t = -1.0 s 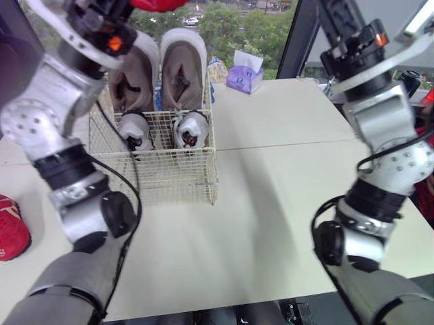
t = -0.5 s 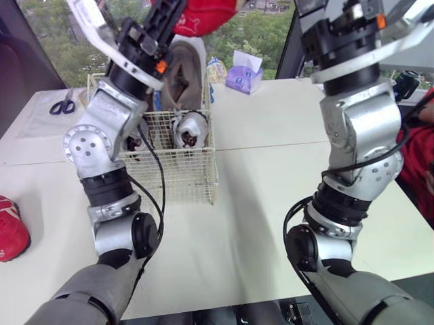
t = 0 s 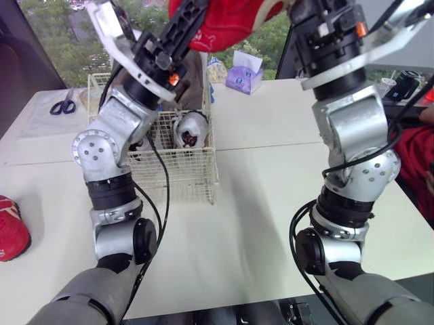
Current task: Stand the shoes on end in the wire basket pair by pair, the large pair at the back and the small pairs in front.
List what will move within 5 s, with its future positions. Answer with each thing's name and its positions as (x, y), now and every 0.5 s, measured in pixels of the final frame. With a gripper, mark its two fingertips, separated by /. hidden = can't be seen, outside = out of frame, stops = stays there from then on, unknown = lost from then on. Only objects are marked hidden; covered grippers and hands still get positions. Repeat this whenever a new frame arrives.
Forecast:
small red laced shoe: (232, 12) (227, 23) (222, 34) (205, 114) (199, 147) (197, 161) stops
small red laced shoe: (8, 228) (8, 228) (8, 228) (8, 228) (8, 228) (8, 228) (8, 228) (8, 228) (9, 229) (10, 232) (14, 115)
left gripper: outside outside (189, 125)/(172, 114) (158, 198)/(137, 177) (145, 207)/(125, 185) (117, 181)/(92, 164) (72, 178)/(55, 162) (27, 198)/(29, 178) (0, 211)/(15, 190) (0, 213)/(18, 196) outside
right gripper: outside outside outside (193, 92)/(210, 77) (185, 142)/(194, 116) (198, 160)/(196, 121) (224, 165)/(216, 120) (251, 175)/(237, 131) (267, 181)/(251, 137) (265, 179)/(252, 135) (258, 175)/(248, 143)

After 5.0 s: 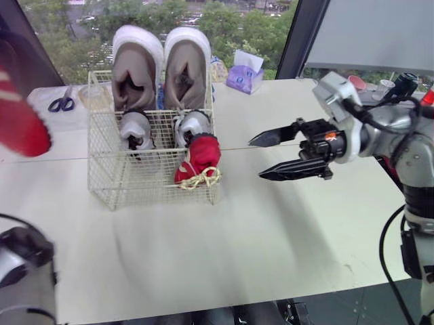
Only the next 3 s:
small red laced shoe: (14, 115) (85, 111) (117, 149) (121, 155) (125, 161) (127, 165) (125, 168)
left gripper: outside (93, 80)/(69, 88) (128, 123)/(106, 129) (134, 134)/(110, 140) (140, 145)/(114, 151) (137, 177)/(111, 178) (121, 241)/(98, 231)
right gripper: (258, 175)/(248, 143) (241, 167)/(237, 141) (241, 165)/(237, 139) (246, 166)/(243, 141) (251, 167)/(248, 142) (257, 178)/(255, 154) (263, 205)/(262, 183)

